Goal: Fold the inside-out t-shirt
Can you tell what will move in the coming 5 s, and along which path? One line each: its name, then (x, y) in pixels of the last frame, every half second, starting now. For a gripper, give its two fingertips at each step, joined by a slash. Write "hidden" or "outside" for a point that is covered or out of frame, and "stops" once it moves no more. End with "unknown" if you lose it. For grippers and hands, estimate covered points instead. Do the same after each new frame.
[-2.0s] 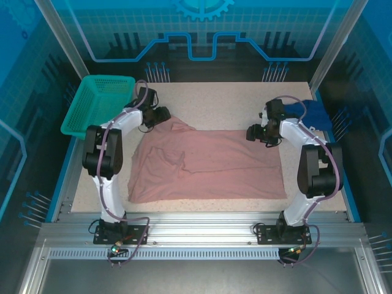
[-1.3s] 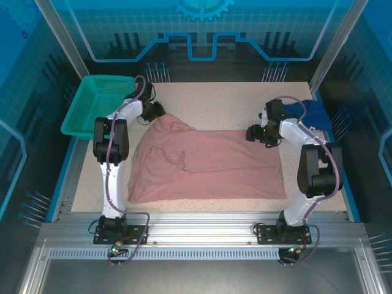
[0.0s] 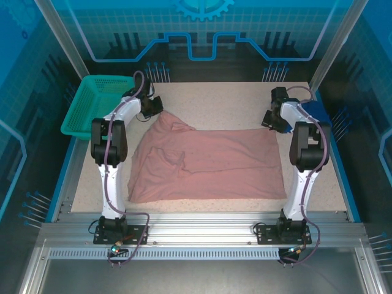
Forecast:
pink t-shirt: (203, 163) (203, 163) (203, 163) (203, 160) (203, 164) (204, 168) (205, 171) stops
robot's left gripper: (160, 111)/(160, 111) (160, 110)/(160, 110) (160, 109)/(160, 109) (154, 104)/(154, 104) (150, 123)/(150, 123) (152, 133)/(152, 133) (150, 138)/(150, 138) (146, 145)/(146, 145) (143, 151)/(143, 151) (144, 165)/(144, 165) (145, 166)/(145, 166)
robot's right gripper: (267, 126)/(276, 130) (268, 128)/(273, 130) (270, 129)/(270, 129) (272, 124)/(272, 124) (276, 132)/(276, 132) (278, 139)/(278, 139) (278, 144)/(278, 144) (281, 148)/(281, 148) (281, 153)/(282, 153) (282, 157)/(283, 157) (247, 146)/(254, 147)

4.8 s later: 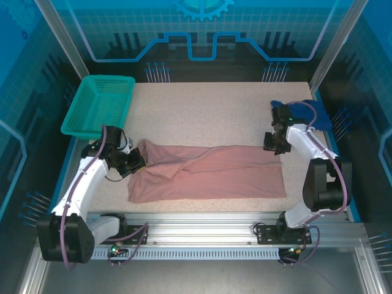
robot's left gripper: (144, 166)/(144, 166) (145, 167)/(145, 167) (145, 165)/(145, 165) (146, 165)/(146, 165) (146, 165)/(146, 165) (142, 174)/(148, 170) (154, 164)/(163, 158) (142, 163)/(153, 155) (128, 167)/(146, 156) (132, 169)/(149, 160) (145, 169)/(158, 164)
robot's right gripper: (268, 148)/(275, 150) (206, 157)/(215, 155) (169, 188)/(180, 174) (170, 172)/(177, 163) (181, 168)/(185, 163) (186, 182)/(190, 177) (181, 168)/(186, 164) (181, 170)/(186, 168) (185, 165)/(197, 160) (190, 168)/(202, 163) (189, 168)/(202, 164)

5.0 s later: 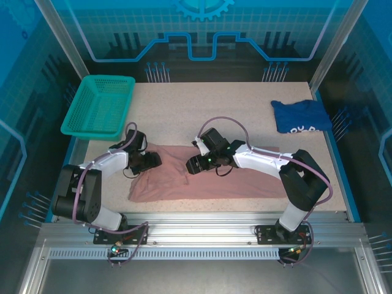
pink t-shirt: (206, 172) (208, 172) (207, 172) (200, 171) (188, 169) (181, 169) (182, 168) (185, 168) (184, 167) (173, 166) (169, 165)
robot's left gripper: (145, 169)/(158, 164) (155, 169)/(159, 167) (155, 168)/(155, 168) (143, 165)/(144, 165) (128, 156)/(129, 156) (125, 156)/(126, 156) (128, 155)/(129, 155) (135, 150)/(136, 150) (141, 148)/(141, 148) (115, 147)/(116, 147) (114, 144)/(114, 143)
robot's right gripper: (189, 168)/(202, 164) (189, 168)/(202, 164) (200, 162)/(214, 158) (226, 155)/(240, 155) (225, 152)/(239, 151) (228, 157)/(241, 157) (230, 162)/(242, 163) (230, 163)/(243, 163) (229, 162)/(241, 163) (218, 162)/(231, 162) (212, 162)/(224, 161)

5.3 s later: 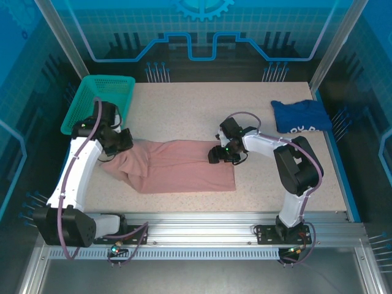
pink t-shirt: (173, 165) (186, 167) (190, 167) (193, 167) (195, 167) (200, 167) stops
robot's left gripper: (128, 146)/(129, 146) (165, 149)/(165, 149) (183, 147)/(183, 146) (187, 147)/(188, 147) (198, 150)/(199, 150) (223, 152)/(238, 151) (180, 164)/(195, 162) (178, 167)/(193, 165) (201, 171)/(215, 176) (212, 177)/(215, 178) (208, 174)/(216, 178)
robot's right gripper: (212, 162)/(224, 161) (211, 161)/(223, 161) (211, 161)/(223, 161) (210, 161)/(223, 161) (215, 152)/(228, 153) (248, 146)/(261, 150) (215, 161)/(227, 158) (216, 132)/(219, 132) (226, 135)/(235, 135) (239, 145)/(248, 146) (238, 144)/(248, 145)

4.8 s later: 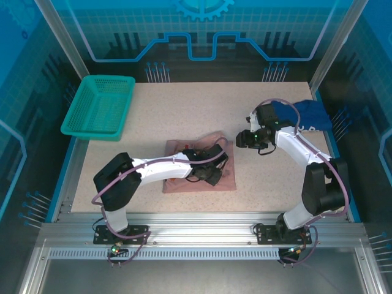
robot's left gripper: (211, 174)/(216, 177) (214, 175)/(215, 176) (237, 175)/(238, 176) (229, 170)/(239, 179) (167, 180)/(181, 183) (170, 188)/(174, 189) (169, 184)/(169, 184) (162, 188)/(165, 188) (166, 177)/(178, 178) (170, 174)/(182, 175) (175, 172)/(188, 174)
robot's right gripper: (238, 144)/(248, 144) (238, 144)/(247, 145) (244, 145)/(254, 147) (245, 156)/(255, 159) (233, 176)/(241, 178) (235, 172)/(236, 172) (237, 166)/(238, 166) (234, 178)/(236, 178) (226, 157)/(235, 158) (217, 147)/(222, 146) (228, 141)/(228, 141)

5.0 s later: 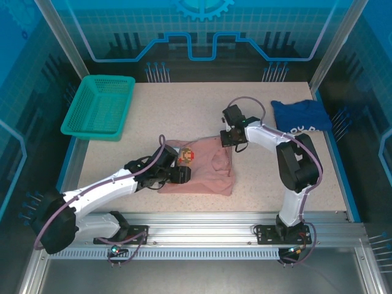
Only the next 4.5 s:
pink t-shirt: (198, 167) (198, 166) (198, 165) (200, 163) (203, 162) (210, 174) (208, 174) (210, 171) (212, 167) (213, 167)
robot's left gripper: (175, 172)/(188, 174) (205, 175)/(217, 182) (212, 187)/(222, 194) (178, 153)/(189, 151) (173, 147)/(184, 143) (180, 179)/(192, 176) (196, 151)/(208, 150) (191, 158)/(203, 157) (170, 147)/(182, 142) (179, 146)/(188, 143)
robot's right gripper: (227, 141)/(227, 141) (231, 136)/(236, 136) (239, 164)/(246, 165) (218, 181)/(223, 181) (231, 176)/(233, 176) (234, 138)/(238, 138) (231, 173)/(242, 175) (221, 142)/(230, 144) (223, 132)/(237, 133) (221, 137)/(233, 138)

